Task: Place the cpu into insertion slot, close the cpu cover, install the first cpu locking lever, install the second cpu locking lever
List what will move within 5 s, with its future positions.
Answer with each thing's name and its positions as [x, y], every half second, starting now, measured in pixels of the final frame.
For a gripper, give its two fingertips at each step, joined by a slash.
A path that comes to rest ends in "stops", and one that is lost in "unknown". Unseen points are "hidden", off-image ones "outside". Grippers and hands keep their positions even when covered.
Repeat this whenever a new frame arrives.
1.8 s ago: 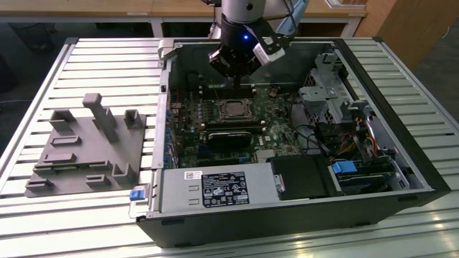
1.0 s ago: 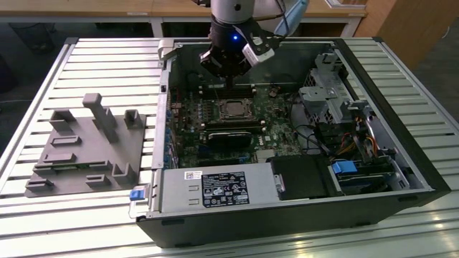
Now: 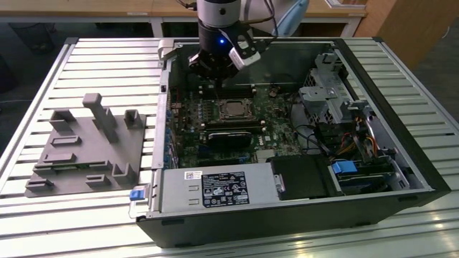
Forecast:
first metal cpu locking lever: [217, 94] [217, 94] [217, 94] [217, 94] [217, 93] [217, 93] [217, 93] [220, 93] [224, 93] stops
gripper: [219, 96]/[219, 96] [214, 97]/[214, 97] [211, 96]/[211, 96] [210, 96]/[209, 96] [209, 94]/[209, 94] [209, 94]/[209, 94] [212, 93]/[212, 93] [219, 93]/[219, 93] [227, 93]/[227, 93] stops

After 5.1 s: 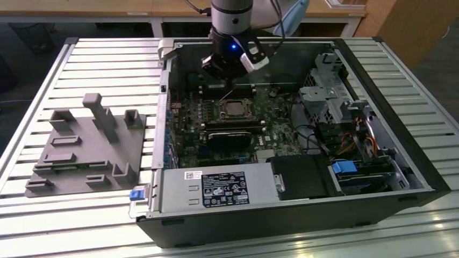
gripper: [228, 93]/[228, 93] [230, 93]/[230, 93] [232, 93]/[232, 93] [235, 94]/[235, 94] [237, 96]/[237, 96] [238, 97]/[238, 97] [238, 98]/[238, 98] stops

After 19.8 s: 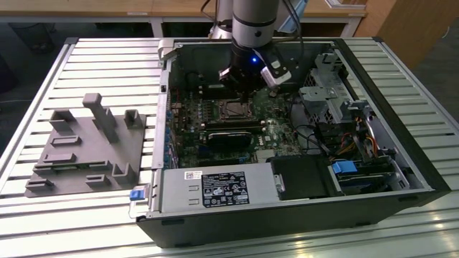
gripper: [244, 106]/[244, 106] [244, 109]/[244, 109] [245, 113]/[245, 113] [246, 116]/[245, 116] [243, 117]/[243, 117] [238, 118]/[238, 118] [237, 119]/[237, 119] [236, 119]/[236, 119] [233, 120]/[233, 120] [232, 121]/[232, 121] [232, 123]/[231, 123]

